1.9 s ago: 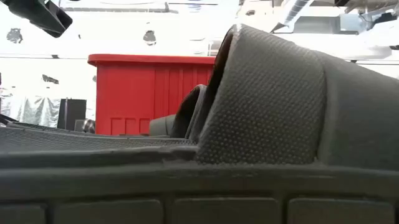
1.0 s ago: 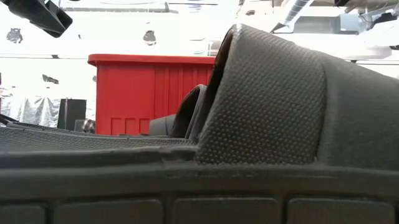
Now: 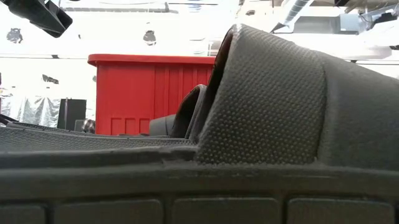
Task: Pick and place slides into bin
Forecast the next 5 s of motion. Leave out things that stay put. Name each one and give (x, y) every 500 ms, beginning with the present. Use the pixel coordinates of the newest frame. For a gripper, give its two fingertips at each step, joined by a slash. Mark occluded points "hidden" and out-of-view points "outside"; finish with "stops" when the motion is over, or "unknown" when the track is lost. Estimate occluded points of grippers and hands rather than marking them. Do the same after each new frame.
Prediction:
robot's left gripper: (64, 32)/(64, 32) (64, 32)/(64, 32) (64, 32)/(64, 32) (64, 32)/(64, 32) (79, 28)/(79, 28) outside outside outside outside outside (119, 4)/(119, 4)

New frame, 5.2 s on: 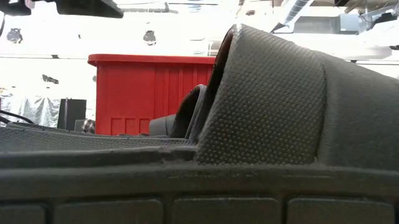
robot's left gripper: (120, 18)/(120, 18) (123, 54)/(123, 54) (127, 107)/(127, 107) (138, 115)/(138, 115) (139, 115)/(139, 115) (144, 114)/(144, 114) (147, 132)/(143, 134) (151, 132)/(141, 137) (153, 125)/(144, 130) (141, 125)/(132, 129) (140, 129)/(130, 134)

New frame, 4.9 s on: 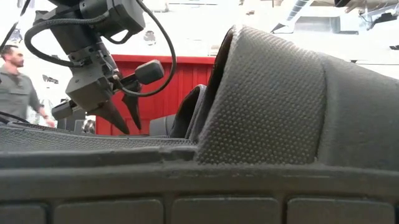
black slide sandal: (204, 136) (204, 136) (204, 136) (204, 136) (204, 136) (204, 136) (205, 133) (205, 124) (204, 109) (213, 82) (223, 44)
robot's left gripper: (139, 129)/(129, 134) (141, 130)/(131, 135) (146, 129)/(136, 134) (142, 139)/(132, 143) (145, 147)/(135, 151) (144, 142)/(144, 142) (144, 135)/(144, 135) (150, 112)/(150, 112) (147, 96)/(147, 96) (158, 67)/(158, 67) (166, 28)/(166, 28)

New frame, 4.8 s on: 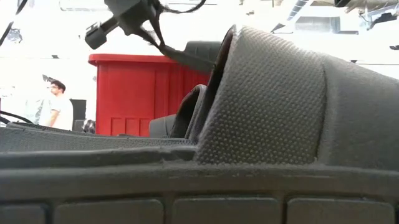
black slide sandal: (219, 64) (229, 15) (231, 6) (231, 4) (231, 9) (233, 4) (232, 2) (232, 6) (233, 3) (238, 2) (248, 3)
robot's left gripper: (163, 47)/(163, 47) (168, 13)/(168, 13) (170, 5)/(170, 5) (170, 5)/(170, 5) (170, 5)/(170, 5) (170, 5)/(170, 5) (170, 4)/(170, 4) (170, 5)/(170, 5) (170, 5)/(170, 5) (172, 4)/(172, 4) outside
robot's right gripper: outside outside outside outside/(279, 5) (251, 4)/(248, 5) outside outside outside outside outside outside

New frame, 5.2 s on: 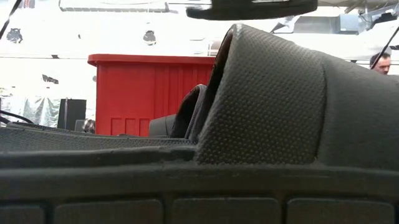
robot's right gripper: outside outside outside (247, 41)/(247, 41) (252, 71)/(252, 71) (258, 83)/(258, 83) (260, 90)/(260, 90) (260, 91)/(260, 91) (261, 97)/(261, 97) (263, 104)/(263, 104) (262, 104)/(263, 104)

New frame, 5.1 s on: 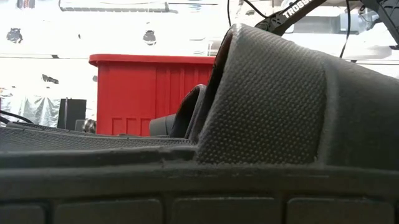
robot's left gripper: outside outside outside outside outside outside outside (95, 10)/(86, 2) (96, 18)/(87, 10) (96, 18)/(87, 10) (96, 20)/(87, 13)
robot's right gripper: (262, 105)/(263, 104) (260, 104)/(264, 101) (260, 105)/(266, 100) (254, 90)/(260, 86) (251, 59)/(255, 57) (237, 12)/(240, 12) outside outside outside (297, 24)/(298, 27) (290, 71)/(295, 72)

